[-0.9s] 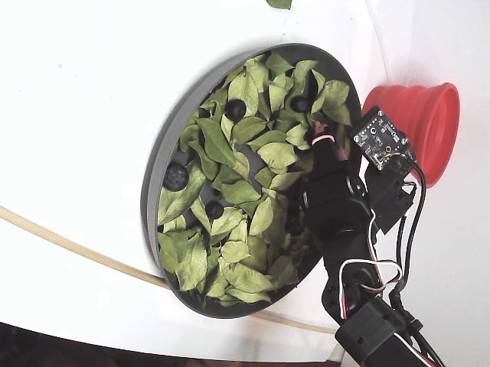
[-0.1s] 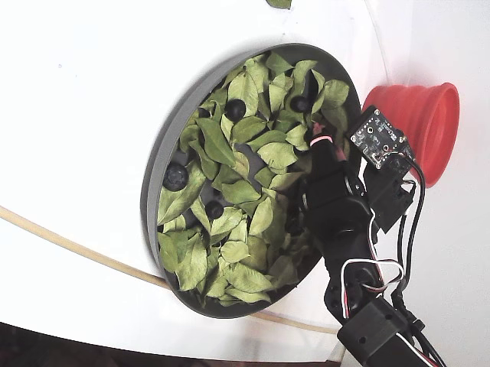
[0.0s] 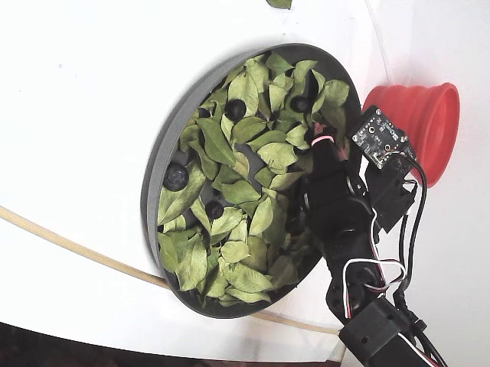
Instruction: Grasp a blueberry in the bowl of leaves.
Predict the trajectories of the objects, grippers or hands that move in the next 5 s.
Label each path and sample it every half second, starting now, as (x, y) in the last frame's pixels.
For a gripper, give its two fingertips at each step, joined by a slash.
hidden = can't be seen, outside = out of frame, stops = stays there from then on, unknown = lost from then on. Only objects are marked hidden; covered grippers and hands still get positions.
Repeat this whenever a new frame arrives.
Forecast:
black gripper with pink tips: (318, 125)/(337, 150) (318, 128)/(337, 153) (322, 132)/(341, 156) (317, 135)/(336, 158) (312, 132)/(331, 156) (311, 129)/(330, 153) (304, 129)/(324, 154) (299, 127)/(319, 152) (299, 125)/(315, 150) (294, 124)/(311, 150) (291, 124)/(309, 149)

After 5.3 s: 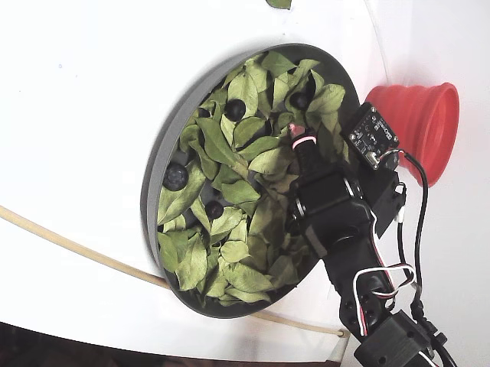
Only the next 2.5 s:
blueberry: hidden hidden hidden (311, 149) (324, 150) (345, 147)
black gripper with pink tips: (292, 126)/(309, 148) (296, 128)/(309, 148) (297, 135)/(311, 151) (298, 143)/(314, 154) (311, 145)/(326, 155) (332, 141)/(347, 152)

